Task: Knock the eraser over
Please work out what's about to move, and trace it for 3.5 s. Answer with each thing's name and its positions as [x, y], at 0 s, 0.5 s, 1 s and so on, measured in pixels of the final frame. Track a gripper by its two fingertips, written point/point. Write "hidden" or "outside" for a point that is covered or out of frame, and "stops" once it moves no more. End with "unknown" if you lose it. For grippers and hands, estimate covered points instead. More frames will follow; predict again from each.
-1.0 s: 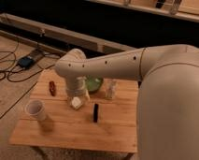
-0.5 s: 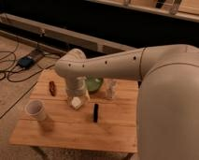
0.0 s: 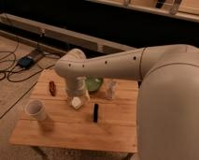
black rectangular eraser: [96, 113] [96, 113] [96, 113] [96, 113] [96, 113] [96, 113] [106, 118] [109, 119]
robot's right gripper: [70, 106]/[90, 104] [70, 106]/[90, 104] [70, 106]/[90, 104] [76, 108]/[95, 106] [84, 109]/[102, 108] [91, 112]/[109, 111] [98, 114]/[116, 113] [98, 113]/[116, 113]

